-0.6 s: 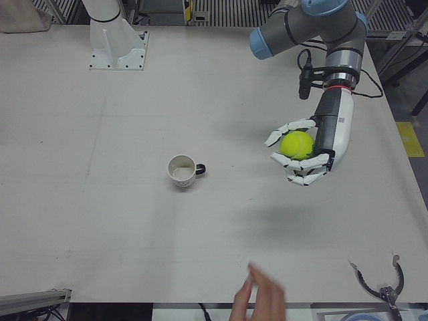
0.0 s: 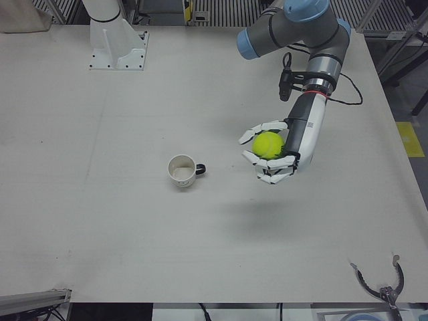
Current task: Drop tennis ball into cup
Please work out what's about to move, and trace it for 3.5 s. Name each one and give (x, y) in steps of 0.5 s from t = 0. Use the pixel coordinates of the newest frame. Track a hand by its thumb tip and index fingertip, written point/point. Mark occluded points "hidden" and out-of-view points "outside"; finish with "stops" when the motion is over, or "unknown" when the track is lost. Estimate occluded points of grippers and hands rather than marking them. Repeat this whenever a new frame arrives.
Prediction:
yellow tennis ball: (268, 146) (232, 143) (199, 141) (183, 145) (178, 147) (174, 150) (176, 158) (178, 165)
robot hand: (240, 142)/(243, 153) (208, 137)/(209, 147) (178, 132)/(178, 142) (164, 136)/(164, 144) (161, 138)/(159, 147) (158, 139)/(155, 152) (161, 139)/(155, 168) (164, 139)/(154, 184)

